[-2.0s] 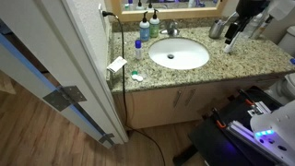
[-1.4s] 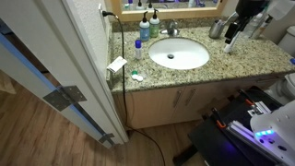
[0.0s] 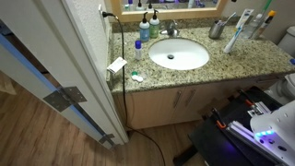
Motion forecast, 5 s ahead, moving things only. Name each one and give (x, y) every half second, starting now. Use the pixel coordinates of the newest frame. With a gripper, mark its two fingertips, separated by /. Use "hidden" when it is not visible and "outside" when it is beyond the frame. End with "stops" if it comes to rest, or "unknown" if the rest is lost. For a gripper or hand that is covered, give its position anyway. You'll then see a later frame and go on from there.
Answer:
small toothpaste tube: (218, 27) (218, 27) (218, 27) (218, 27) (217, 27) (217, 27) (216, 26) (217, 22) (226, 12) hidden (254, 13)
gripper: outside/(234, 1) outside/(229, 5) (229, 3)/(222, 9) (225, 8)/(220, 15) (224, 16)/(221, 23) (225, 20)/(224, 24) (219, 22)/(219, 22) (221, 20)/(221, 20) outside outside (255, 15)/(255, 15)

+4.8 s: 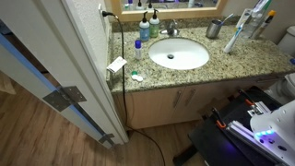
small toothpaste tube: (260, 7) (245, 21) (236, 29) (235, 27) (234, 26) (234, 28) (239, 36) stops
gripper: outside (245, 30)/(245, 30) (246, 22)/(246, 22) (242, 20)/(242, 20) (239, 24)/(238, 24) (245, 22)/(240, 22) (262, 1)/(249, 2) outside outside outside outside/(231, 2)

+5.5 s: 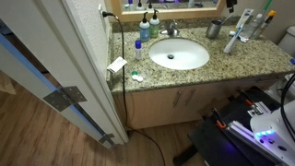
blue manual toothbrush: (221, 24) (221, 24) (221, 24) (221, 24) (222, 23) (223, 17) (224, 12) hidden (251, 13) (244, 23) (238, 32)
gripper: (235, 4)/(232, 11) (232, 9)/(230, 16) (229, 16)/(227, 23) (228, 19)/(226, 25) (228, 21)/(227, 24) (229, 22)/(229, 22) (237, 6)/(237, 7) outside (263, 10)/(263, 10) (244, 29)/(244, 29) (248, 30)/(247, 33)

